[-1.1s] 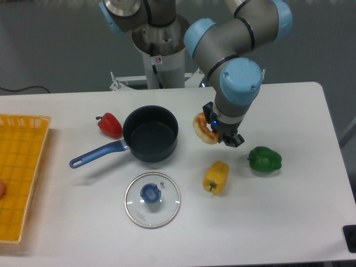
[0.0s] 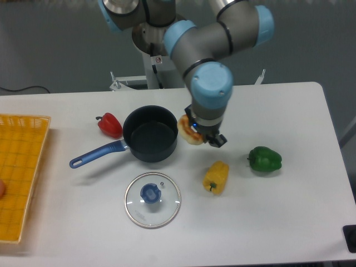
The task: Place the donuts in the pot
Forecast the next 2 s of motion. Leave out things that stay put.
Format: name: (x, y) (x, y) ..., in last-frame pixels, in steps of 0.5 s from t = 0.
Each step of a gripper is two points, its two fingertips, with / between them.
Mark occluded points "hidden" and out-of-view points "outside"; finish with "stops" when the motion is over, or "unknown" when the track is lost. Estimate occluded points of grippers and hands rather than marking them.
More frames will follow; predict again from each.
golden donut: (191, 130) (167, 128) (154, 122) (152, 122) (156, 131)
gripper: (209, 140)/(201, 132) (180, 137)/(173, 129) (164, 131)/(158, 123) (160, 130)/(151, 120) (161, 136)/(148, 120)

